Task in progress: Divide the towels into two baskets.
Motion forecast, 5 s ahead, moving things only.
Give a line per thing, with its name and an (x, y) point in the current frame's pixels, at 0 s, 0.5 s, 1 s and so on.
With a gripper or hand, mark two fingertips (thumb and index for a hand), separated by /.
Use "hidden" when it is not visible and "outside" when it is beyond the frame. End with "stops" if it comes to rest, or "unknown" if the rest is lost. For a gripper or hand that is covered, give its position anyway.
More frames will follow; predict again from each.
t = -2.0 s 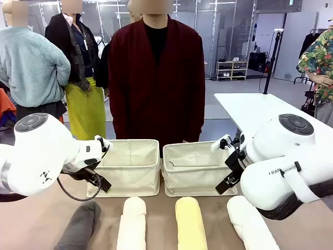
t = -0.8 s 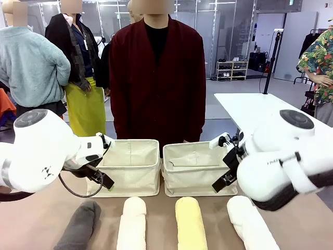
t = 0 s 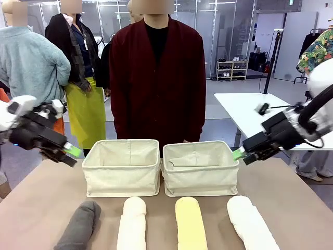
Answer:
hand on the left: outside outside outside outside outside (129, 134)/(124, 146) (126, 133)/(121, 145) (123, 134)/(118, 146) (120, 135)/(115, 148) stops
robot's left gripper: (77, 154)/(75, 163) (2, 140)/(15, 156) outside outside outside outside (5, 151)/(10, 166) (63, 173)/(53, 181) (85, 195)/(64, 197) (87, 209)/(63, 209) (89, 221)/(65, 220)
robot's right gripper: (247, 162)/(237, 155) (327, 153)/outside outside stops

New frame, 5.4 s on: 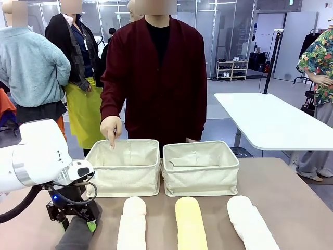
dark gray rolled towel: (80, 229) (80, 230) (70, 225) (58, 216) (54, 206) (55, 194) (78, 175) (101, 156) hidden hidden hidden
hand on the left: (117, 136)/(113, 149) (118, 136)/(114, 148) (119, 136)/(114, 148) (119, 136)/(115, 148) (120, 135)/(116, 147) (122, 134)/(117, 146) (124, 134)/(119, 146) (126, 134)/(121, 145) outside outside outside
robot's left gripper: (91, 230)/(71, 230) (92, 232)/(78, 231) (88, 227)/(79, 226) (64, 218)/(59, 212) (62, 217)/(59, 211) (66, 193)/(65, 184) (98, 155)/(99, 148) (110, 151)/(113, 146) (119, 160)/(121, 154) (122, 168)/(126, 158) (122, 163)/(126, 153)

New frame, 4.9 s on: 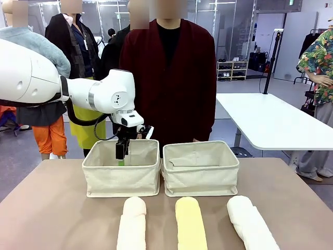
hand on the left: outside outside outside (136, 152)/(131, 160) (135, 153)/(131, 160) (136, 152)/(132, 160) (140, 152)/(135, 160) (144, 152)/(139, 159) (145, 150)/(140, 158) (145, 150)/(139, 158) (142, 152)/(136, 160)
hand on the right: outside outside outside outside outside outside outside (178, 135)/(178, 142) (195, 135)/(201, 145) (200, 135)/(209, 146) (195, 134)/(204, 145)
robot's left gripper: (122, 164)/(126, 154) (123, 164)/(127, 153) (123, 165)/(127, 154) (123, 153)/(125, 143) (87, 150)/(96, 150) (33, 148)/(44, 155) (5, 168)/(20, 182) stops
robot's right gripper: outside outside outside outside outside outside outside outside outside outside (303, 197)/(291, 182)

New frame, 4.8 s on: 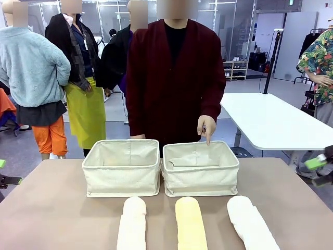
white rolled towel: (252, 227) (252, 227) (252, 227) (249, 228) (245, 229) (249, 226) (270, 221) (294, 219) (297, 212) (280, 187) (247, 158)
hand on the left: (144, 151)/(139, 159) (138, 154)/(133, 161) outside outside outside outside outside outside outside outside outside
hand on the right: (199, 134)/(208, 145) (189, 134)/(198, 145) (186, 133)/(196, 144) (184, 132)/(193, 143) (183, 131)/(192, 143) (184, 132)/(192, 144) (185, 132)/(194, 144) stops
robot's right gripper: (315, 184)/(307, 168) (290, 199)/(273, 186) (272, 207)/(251, 197) (257, 220)/(235, 213) (239, 224)/(235, 223) (241, 219)/(231, 217) (249, 204)/(241, 206) (278, 219)/(277, 227) (276, 217)/(276, 225) (256, 181)/(258, 190) (216, 151)/(218, 158)

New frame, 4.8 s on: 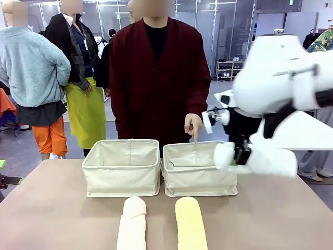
white rolled towel: (255, 159) (234, 157) (213, 155) (199, 156) (198, 160) (196, 165) (196, 168) stops
robot's right gripper: (232, 159)/(234, 166) (198, 142)/(200, 148) (187, 146)/(189, 151) (185, 155)/(187, 164) (184, 154)/(187, 166) (184, 150)/(187, 165) (184, 151)/(188, 165) (185, 149)/(189, 163) (214, 137)/(214, 152) (260, 148)/(257, 157) (326, 164)/(332, 157)

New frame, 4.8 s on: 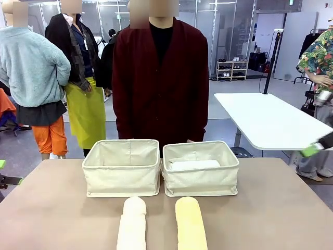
hand on the left: outside (137, 152)/(133, 159) (138, 144)/(134, 150) (138, 131)/(137, 135) (127, 129)/(120, 142) (127, 131)/(120, 144) (124, 129)/(117, 143) (125, 129)/(118, 142) stops
robot's left gripper: (5, 167)/(20, 181) (5, 167)/(20, 181) (5, 167)/(20, 181) (5, 167)/(20, 181) (5, 167)/(20, 181) (5, 167)/(20, 181) (52, 172)/(54, 189) (107, 179)/(92, 193) (126, 198)/(107, 208) (135, 210)/(116, 219) (144, 222)/(125, 231)
robot's right gripper: (302, 155)/(306, 154) outside (332, 183)/outside stops

